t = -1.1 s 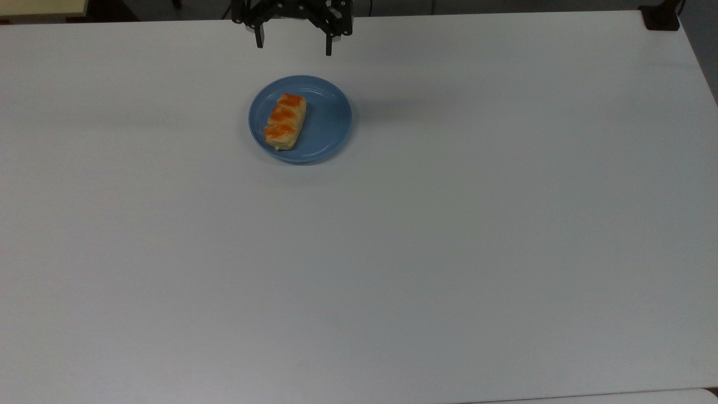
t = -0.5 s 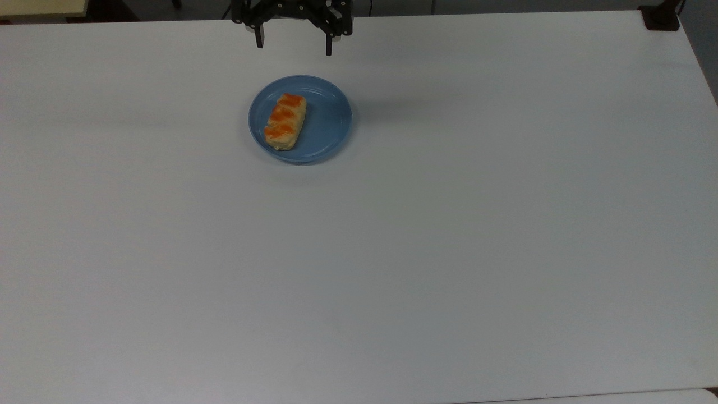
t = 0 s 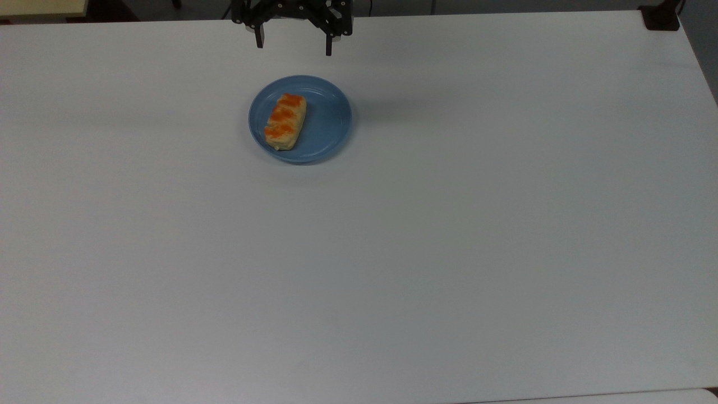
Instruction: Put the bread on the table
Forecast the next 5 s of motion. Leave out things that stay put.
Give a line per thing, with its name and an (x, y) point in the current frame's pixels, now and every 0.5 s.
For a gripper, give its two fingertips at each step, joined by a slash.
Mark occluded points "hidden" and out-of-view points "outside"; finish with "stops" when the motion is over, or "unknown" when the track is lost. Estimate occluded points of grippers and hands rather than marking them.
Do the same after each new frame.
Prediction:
golden bread loaf: (286, 122) (286, 122) (286, 122) (285, 122) (284, 122) (295, 118) (356, 102) (404, 101) (421, 111) stops
black robot gripper: (260, 47)/(329, 55) (248, 52)/(314, 62) (244, 72)/(302, 82) (253, 98)/(300, 107) (263, 122)/(299, 129) (277, 121)/(308, 126) (341, 106)/(371, 109) (388, 104)/(422, 105) (396, 112)/(440, 114) (349, 93)/(408, 98) (285, 56)/(350, 63)

